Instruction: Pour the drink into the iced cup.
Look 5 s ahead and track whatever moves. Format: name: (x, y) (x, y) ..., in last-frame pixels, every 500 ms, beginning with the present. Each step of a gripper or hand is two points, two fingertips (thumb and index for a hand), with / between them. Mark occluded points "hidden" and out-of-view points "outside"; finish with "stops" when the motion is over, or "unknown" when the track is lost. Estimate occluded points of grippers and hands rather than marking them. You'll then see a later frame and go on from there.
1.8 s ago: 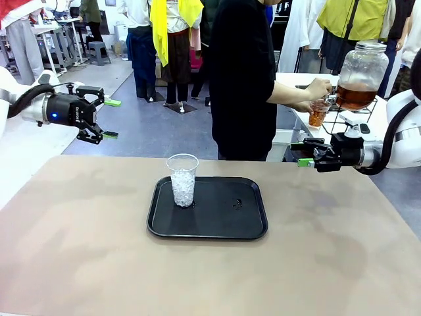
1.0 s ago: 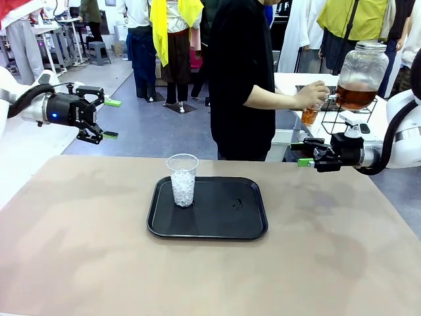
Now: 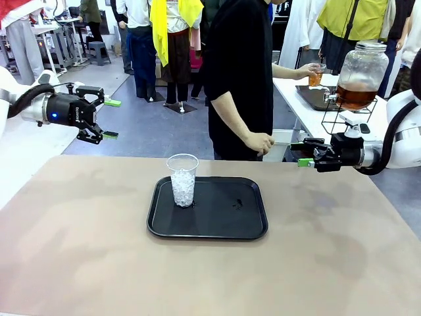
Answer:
small plastic cup of amber drink: (316, 75) (320, 82) (323, 86) stops
hand on the left: (272, 140)/(272, 145) (246, 155)/(243, 161) (239, 162)/(236, 169) (239, 163)/(235, 170) (238, 163)/(233, 170) (233, 163)/(228, 171) (213, 161)/(208, 168) (191, 158)/(186, 165) (172, 155)/(168, 163) (168, 156)/(164, 163) (164, 157)/(160, 163)
hand on the right: (315, 74)/(324, 68) (321, 81)/(327, 76) (326, 86)/(330, 82) (306, 79)/(314, 73) outside outside outside outside (248, 153)/(250, 158) (224, 145)/(218, 155) (199, 137)/(186, 153)

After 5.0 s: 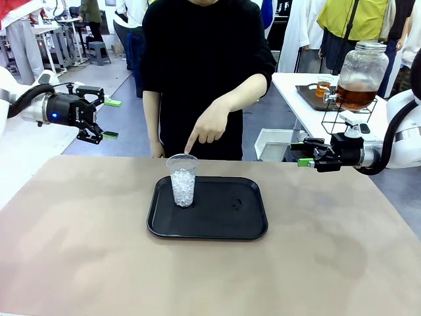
robot's left gripper: (121, 107)/(119, 135) (121, 107)/(119, 135) (121, 107)/(119, 135) (121, 105)/(120, 132) (117, 119)/(120, 134) (115, 124)/(120, 137) (115, 129)/(122, 135) (122, 139)/(127, 132) (128, 147)/(132, 138) (128, 149)/(133, 139) (136, 169)/(141, 153)

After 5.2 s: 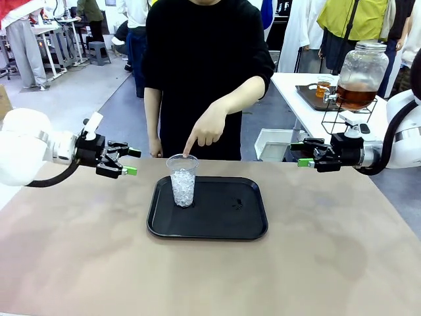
hand on the right: (198, 140)/(184, 157) (198, 140)/(184, 157) (197, 141)/(184, 158) (211, 136)/(204, 148) (230, 134)/(234, 139) (241, 157)/(247, 160) (240, 158)/(245, 162) stops
robot's left gripper: (137, 172)/(142, 155) (151, 180)/(153, 162) (158, 186)/(161, 168) (165, 186)/(169, 169) (168, 188)/(172, 171) (170, 191)/(175, 173) (175, 192)/(179, 175) (180, 191)/(184, 174) (187, 191)/(189, 174) (192, 190)/(194, 176) (193, 188)/(195, 177)

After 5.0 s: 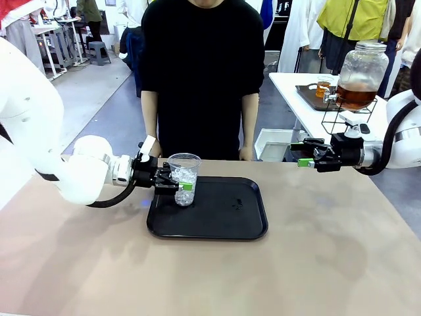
tall clear plastic cup with ice: (184, 178) (188, 149) (191, 126) (193, 123) (193, 124) (193, 124) (193, 124) (193, 124) (193, 124) (195, 125) (197, 125)
hand on the right: (240, 158)/(245, 163) (240, 158)/(245, 163) (241, 158)/(246, 163) (242, 158)/(247, 162) (227, 124)/(223, 123) (209, 103)/(204, 101) (197, 103)/(200, 107) (187, 104)/(196, 112) (187, 104)/(196, 111) (189, 105)/(198, 112) (191, 105)/(200, 112)
robot's left gripper: (193, 188)/(195, 177) (196, 160)/(197, 150) (203, 129)/(202, 121) (203, 131)/(202, 124) (203, 131)/(202, 124) (203, 131)/(202, 124) (203, 131)/(202, 124) (203, 131)/(202, 123) (203, 131)/(202, 123) (201, 132)/(200, 122) (180, 140)/(180, 128)

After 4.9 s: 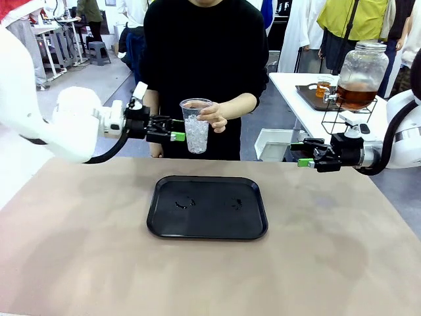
tall clear plastic cup with ice: (197, 125) (198, 124) (198, 125) (206, 128) (226, 123) (255, 112) (281, 105) (297, 108) (313, 111) (316, 107) (318, 109)
hand on the left: (162, 155)/(159, 159) (162, 155)/(159, 159) (163, 155)/(160, 159) (165, 156)/(162, 160) (196, 142)/(194, 146) (245, 119)/(247, 123) (288, 98)/(293, 102) (306, 90)/(310, 94) (324, 82)/(326, 86) (329, 80)/(330, 86) (330, 77)/(332, 82)
hand on the right: (191, 105)/(200, 112) (192, 105)/(201, 111) (192, 105)/(201, 112) (201, 109)/(210, 115) (221, 106)/(232, 111) (248, 100)/(264, 102) (274, 96)/(292, 95) (294, 101)/(306, 97) (313, 105)/(320, 99) (312, 104)/(323, 97) (314, 105)/(325, 99)
robot's left gripper: (186, 138)/(186, 125) (152, 154)/(154, 139) (134, 164)/(140, 148) stops

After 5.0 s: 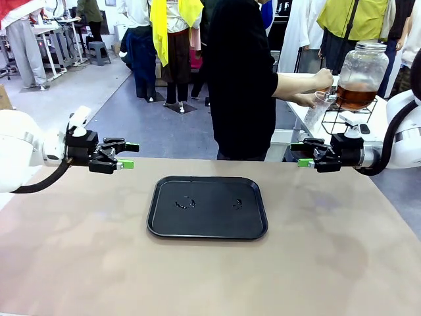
hand on the left: (330, 77)/(332, 82) (335, 78)/(336, 83) stops

